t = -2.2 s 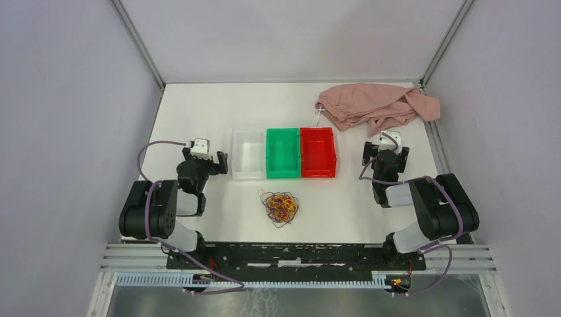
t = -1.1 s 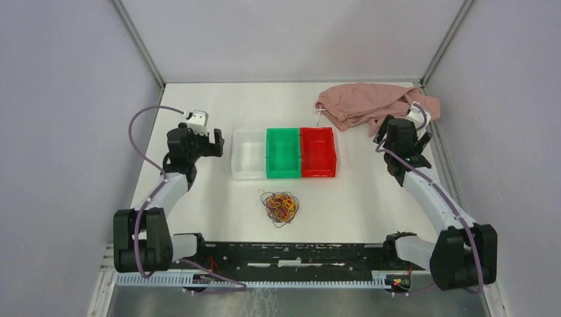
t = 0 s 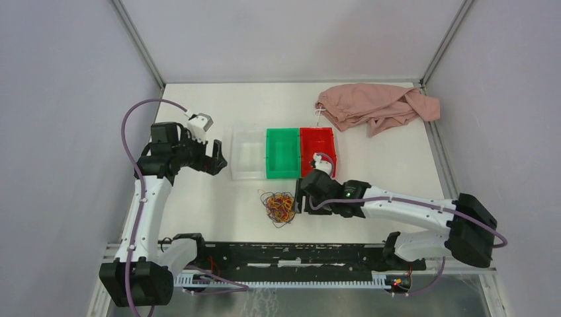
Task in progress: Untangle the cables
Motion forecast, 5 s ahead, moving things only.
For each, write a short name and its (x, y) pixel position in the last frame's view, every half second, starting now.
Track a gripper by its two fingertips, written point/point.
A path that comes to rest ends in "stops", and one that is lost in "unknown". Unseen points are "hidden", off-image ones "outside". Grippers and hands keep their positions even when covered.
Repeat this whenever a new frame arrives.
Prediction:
robot's left gripper: (205, 155)/(226, 163) (208, 155)/(228, 165) (212, 157)/(230, 169) (217, 161)/(234, 173) (219, 160)/(236, 173) (223, 161)/(239, 175) (238, 170)/(251, 187) stops
robot's right gripper: (293, 207)/(312, 208) (283, 209)/(290, 209) (284, 199)/(286, 199) (284, 203)/(298, 206) (284, 201)/(287, 202) (284, 192)/(285, 192) (275, 190)/(277, 190) (278, 197)/(288, 196) (284, 193)/(294, 191) (286, 193)/(286, 193) (282, 183)/(288, 181)

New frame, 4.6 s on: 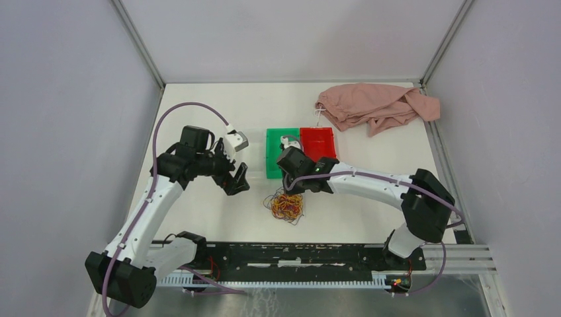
tangled multicolored cable bundle: (286, 207) (286, 207) (284, 205) (281, 199) (273, 196) (271, 197) (270, 198) (278, 198) (273, 200) (266, 202) (257, 199)
thin dark purple cable: (283, 205) (283, 205) (281, 204) (278, 198) (271, 195) (268, 194) (267, 194) (271, 190) (266, 187) (260, 181) (252, 168)
robot's left gripper: (236, 170)/(249, 187) (237, 171)/(250, 188) (236, 170)/(249, 188) (236, 172)/(249, 189) (244, 175)/(254, 191) (248, 180)/(252, 187) (249, 180)/(249, 180) (245, 166)/(245, 166) (244, 157)/(244, 157) (244, 145)/(244, 145) (239, 125)/(239, 125)
robot's right gripper: (286, 190)/(286, 190) (280, 187)/(293, 184) (282, 192)/(288, 190) (281, 185)/(281, 185) (275, 182)/(275, 182) (271, 183)/(271, 183) (271, 184)/(271, 184) (277, 194)/(292, 188) (265, 194)/(279, 182) (249, 187)/(261, 178) (246, 185)/(254, 181)

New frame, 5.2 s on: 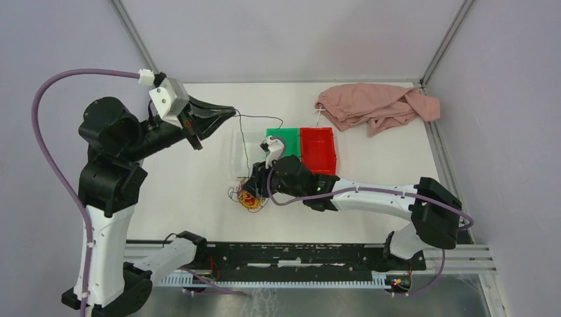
tangled multicolored cable bundle: (251, 196) (253, 194) (261, 196) (264, 202) (265, 205) (271, 209) (280, 211) (280, 213) (280, 215) (273, 212) (262, 209)
thin dark purple cable: (248, 158) (247, 154) (251, 151) (245, 134) (210, 109) (128, 111) (131, 109) (147, 100) (163, 90) (185, 116) (211, 157)
robot's left gripper: (235, 109)/(235, 109) (233, 103)/(233, 103) (235, 101)/(235, 101) (223, 78)/(223, 78) (157, 38)/(157, 38) (4, 22)/(4, 22) outside outside outside outside (145, 45)/(145, 45)
robot's right gripper: (243, 186)/(252, 182) (242, 184)/(254, 178) (243, 178)/(253, 174) (256, 192)/(265, 189) (261, 199)/(269, 196) (269, 204)/(278, 200) (278, 205)/(287, 202) (276, 203)/(292, 194) (259, 212)/(270, 197) (250, 211)/(256, 199) (252, 192)/(252, 192)

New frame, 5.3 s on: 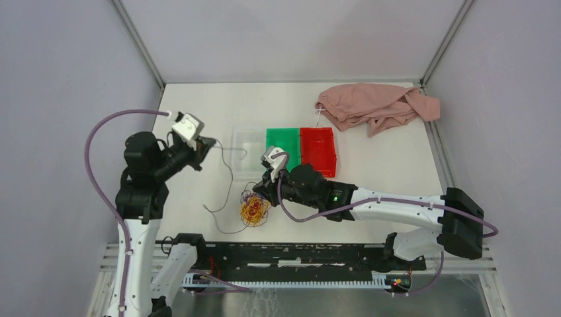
tangled multicolored cable bundle: (254, 207) (274, 211) (269, 210) (260, 210) (256, 209) (253, 195) (249, 200) (245, 205) (247, 199) (251, 202) (251, 195)
thin dark purple cable: (228, 185) (242, 205) (237, 213) (232, 214) (229, 212) (223, 209) (222, 210) (221, 212) (222, 210) (226, 211) (232, 208)
robot's left gripper: (215, 140)/(215, 140) (233, 173)/(236, 178) (237, 183)/(241, 199) (241, 181)/(245, 195) (247, 186)/(247, 186) (241, 173)/(241, 173) (238, 178)/(238, 178) (239, 178)/(239, 178) (239, 174)/(239, 174) (244, 169)/(244, 169) (244, 158)/(244, 158)
robot's right gripper: (254, 187)/(254, 187) (252, 188)/(252, 188) (250, 188)/(250, 188) (248, 188)/(248, 188) (246, 189)/(246, 189) (256, 190)/(263, 184) (257, 192)/(268, 182) (263, 189)/(283, 178) (241, 195)/(258, 179) (233, 183)/(247, 173) (228, 178)/(244, 169)

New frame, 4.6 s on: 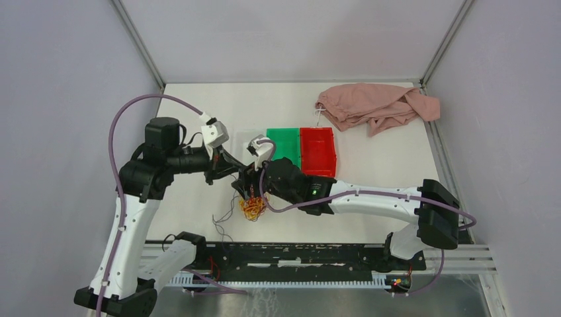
tangled multicolored cable bundle: (252, 203) (250, 192) (258, 206) stops
thin dark purple cable: (228, 211) (233, 207) (235, 194) (225, 175) (206, 153) (185, 134) (196, 102) (211, 91) (226, 89) (244, 107) (249, 138)
robot's left gripper: (244, 167)/(244, 167) (245, 155)/(245, 155) (244, 151)/(244, 151) (233, 124)/(233, 124) (196, 65)/(196, 65) (171, 23)/(171, 23) outside outside outside (241, 22)/(241, 22) (248, 78)/(248, 78)
robot's right gripper: (233, 182)/(247, 172) (228, 178)/(244, 170) (250, 188)/(262, 183) (270, 195)/(285, 189) (243, 187)/(263, 174) (212, 181)/(228, 167) (231, 149)/(253, 141) (255, 126)/(277, 122) (261, 137)/(282, 134) (272, 147)/(293, 145) (277, 151)/(298, 149)

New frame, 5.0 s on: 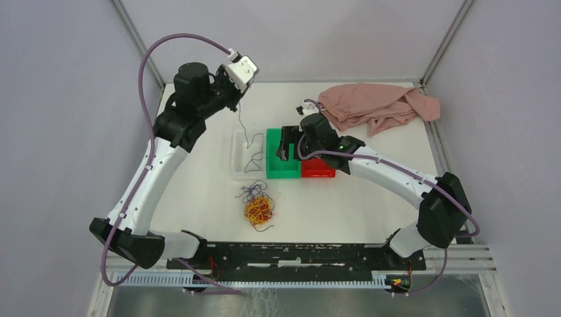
thin dark purple cable: (250, 140) (251, 151) (250, 156) (249, 158) (247, 157) (246, 155) (246, 157) (250, 158) stops
robot's left gripper: (249, 83)/(249, 83) (254, 127)/(254, 127) (257, 141)/(257, 141) (263, 146)/(263, 146) (260, 148)/(260, 148) (255, 130)/(255, 130) (254, 138)/(262, 148) (251, 122)/(264, 141) (225, 150)/(236, 167) (233, 147)/(244, 162) (247, 150)/(251, 155)

